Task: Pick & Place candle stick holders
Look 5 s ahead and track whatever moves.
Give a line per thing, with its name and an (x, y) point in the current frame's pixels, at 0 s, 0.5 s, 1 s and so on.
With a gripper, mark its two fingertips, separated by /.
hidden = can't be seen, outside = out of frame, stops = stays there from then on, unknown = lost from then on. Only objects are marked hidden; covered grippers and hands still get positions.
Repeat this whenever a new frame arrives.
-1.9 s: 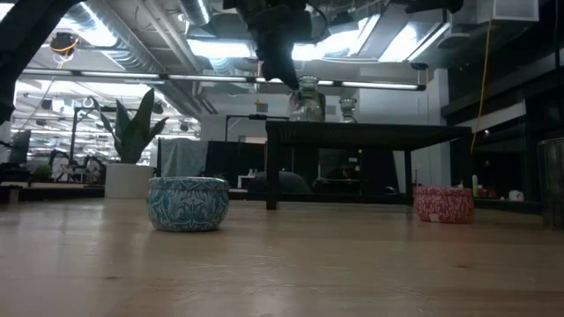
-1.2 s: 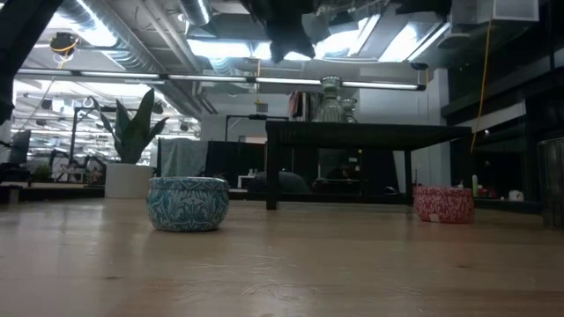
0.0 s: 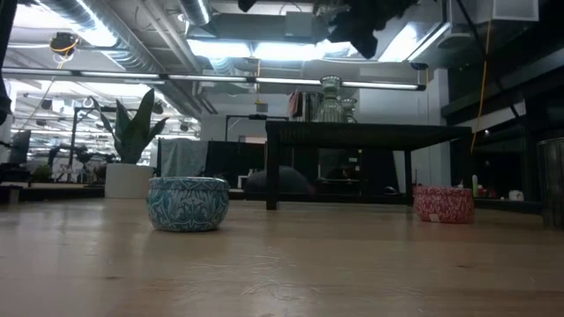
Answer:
clear glass candlestick holder: (330, 101) (330, 101) (330, 101) (330, 101) (330, 101) (333, 102) (342, 104) (347, 105) stops
robot's left gripper: outside (285, 1)/(285, 1) (285, 2)/(285, 2) (286, 35)/(286, 35) (308, 74)/(308, 74) (323, 98)/(323, 98) (340, 84)/(340, 84) (336, 55)/(336, 55) (314, 3)/(314, 3) outside outside
robot's right gripper: (329, 42)/(329, 43) (328, 69)/(328, 69) (331, 72)/(331, 72) (338, 45)/(338, 45) (346, 27)/(346, 27) (347, 28)/(347, 28) (347, 29)/(347, 29) (351, 34)/(351, 34) (348, 46)/(348, 46) (340, 67)/(340, 67) (345, 48)/(345, 48)

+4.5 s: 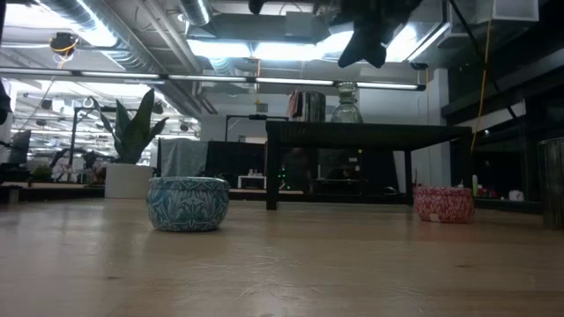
robot's left gripper: outside outside outside outside outside outside outside outside outside outside (286, 2)/outside
robot's right gripper: (340, 67)/(340, 67) (345, 48)/(345, 48) outside outside outside outside outside outside outside outside (362, 13)/(362, 14)

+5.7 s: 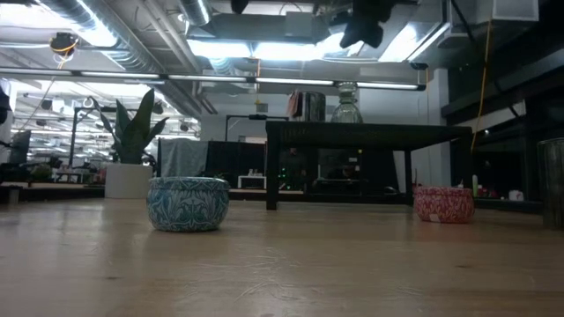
robot's right gripper: (342, 47)/(342, 48) (331, 70)/(331, 71) (329, 73)/(329, 73) (338, 80)/(338, 80) (344, 85)/(344, 85) (347, 87)/(347, 87) (352, 91)/(352, 91) (345, 54)/(345, 54) (357, 7)/(357, 7) (367, 23)/(367, 23) (390, 27)/(390, 27)

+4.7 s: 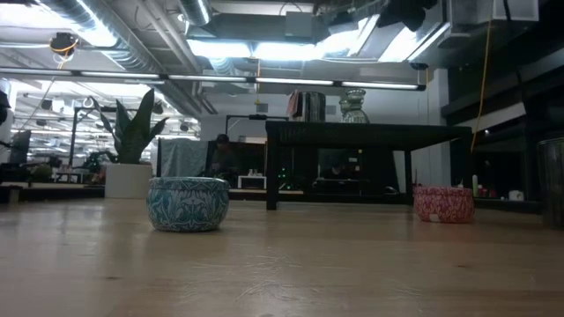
robot's left gripper: outside outside outside outside outside outside outside (84, 53)/(3, 7) outside outside outside
robot's right gripper: (378, 26)/(378, 27) (393, 22)/(393, 22) (391, 4)/(391, 4) outside outside stops

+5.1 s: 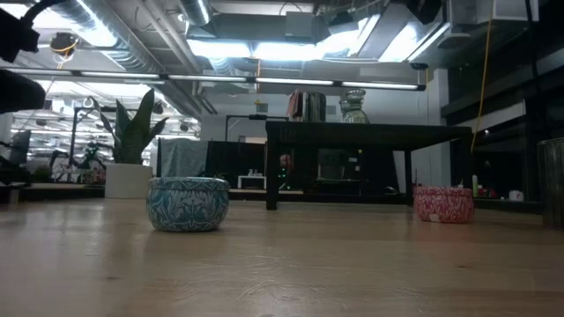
dark purple patterned candle tin: hidden hidden hidden hidden hidden (65, 127) (149, 100) (226, 86) (271, 99) (290, 105) (293, 107)
robot's left gripper: outside outside outside outside outside (59, 147)/outside (168, 109)/(150, 87) (229, 93)/(225, 74) (271, 103)/(277, 91) (287, 107)/(296, 96) (291, 110)/(302, 100)

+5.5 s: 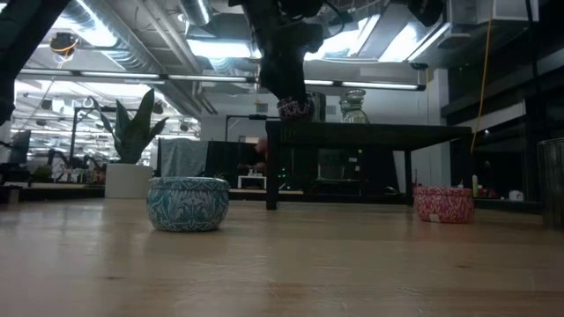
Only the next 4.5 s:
dark purple patterned candle tin: (295, 109) (299, 110) (302, 110) (303, 110) (303, 110) (303, 110) (303, 110) (307, 111) (315, 112) (324, 114)
robot's left gripper: (295, 111)/(302, 102) (297, 115)/(306, 107) (300, 115)/(309, 106) (303, 99)/(314, 88) (285, 87)/(291, 78) (272, 90)/(274, 86) (261, 94)/(261, 93) (257, 107)/(257, 107) (284, 116)/(284, 116) (310, 106)/(310, 106)

